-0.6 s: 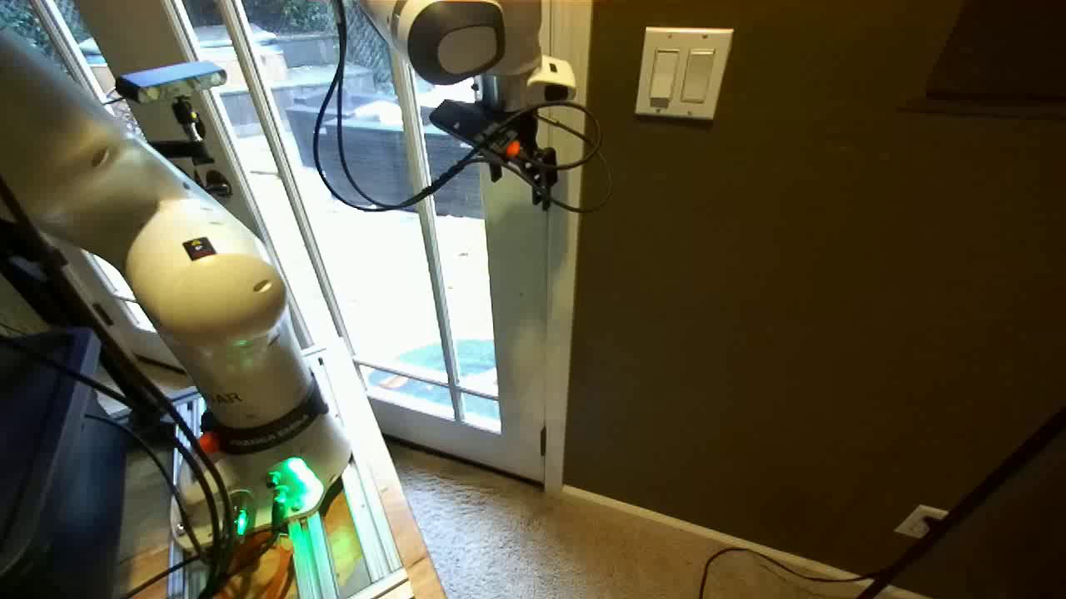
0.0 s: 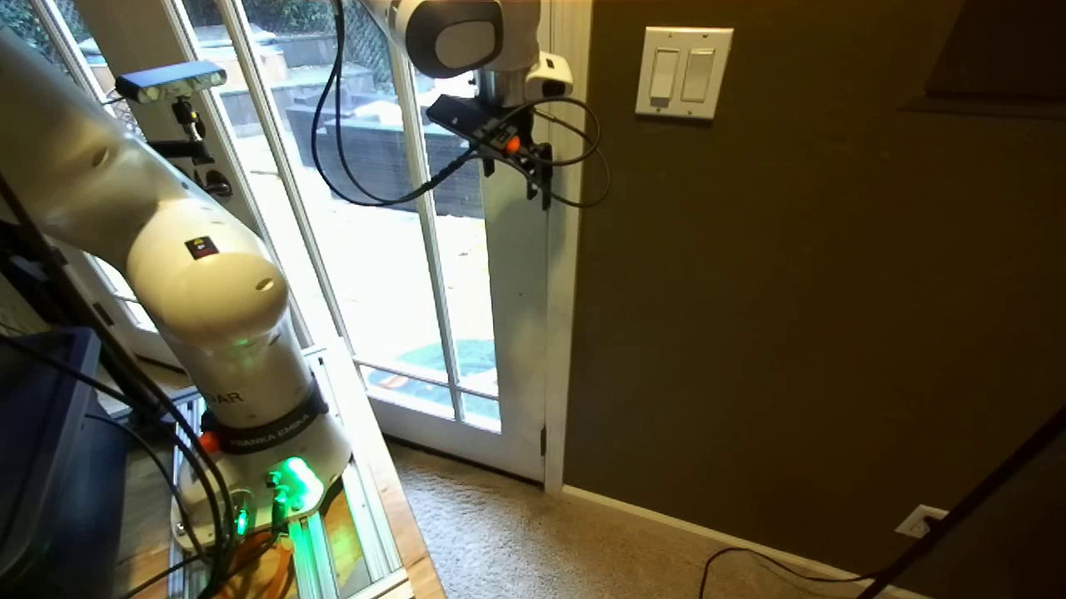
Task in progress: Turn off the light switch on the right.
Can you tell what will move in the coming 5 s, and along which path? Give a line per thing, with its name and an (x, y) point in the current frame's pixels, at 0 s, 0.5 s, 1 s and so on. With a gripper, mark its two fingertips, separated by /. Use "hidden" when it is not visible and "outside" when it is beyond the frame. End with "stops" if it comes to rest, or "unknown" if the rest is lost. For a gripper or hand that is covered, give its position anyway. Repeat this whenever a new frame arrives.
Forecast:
black robot gripper: (488, 175)/(531, 198) outside outside outside outside (650, 19)/(697, 19) (676, 54)/(699, 55) (694, 80)/(699, 82) (687, 74)/(692, 75) (694, 69)/(699, 70) (699, 62)/(704, 64)

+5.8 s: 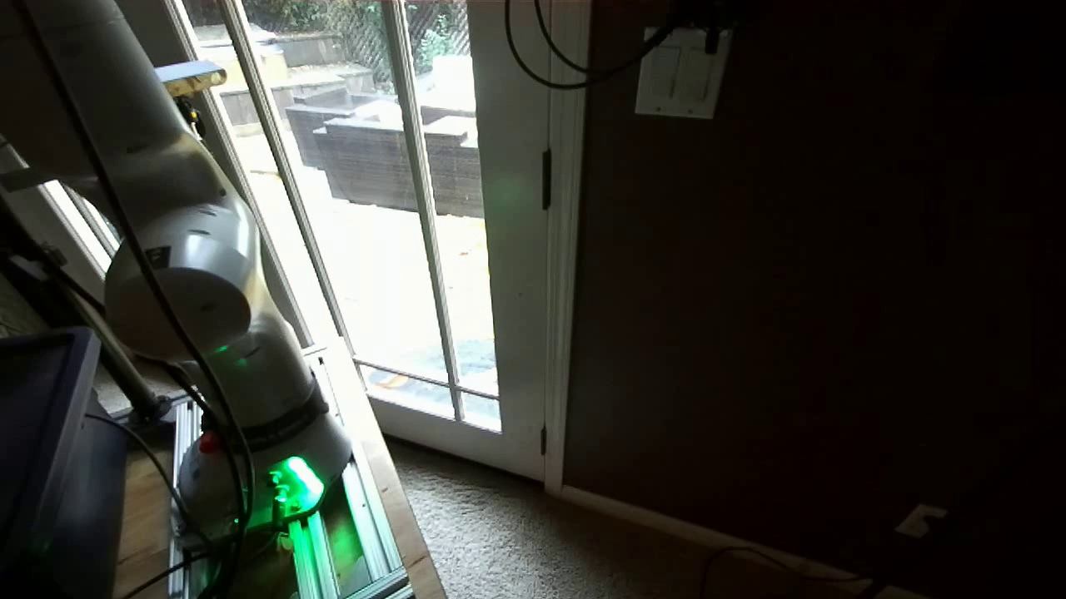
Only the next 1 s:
black robot gripper: (708, 52)/(713, 53) (703, 49)/(745, 58) (698, 47)/(778, 63)

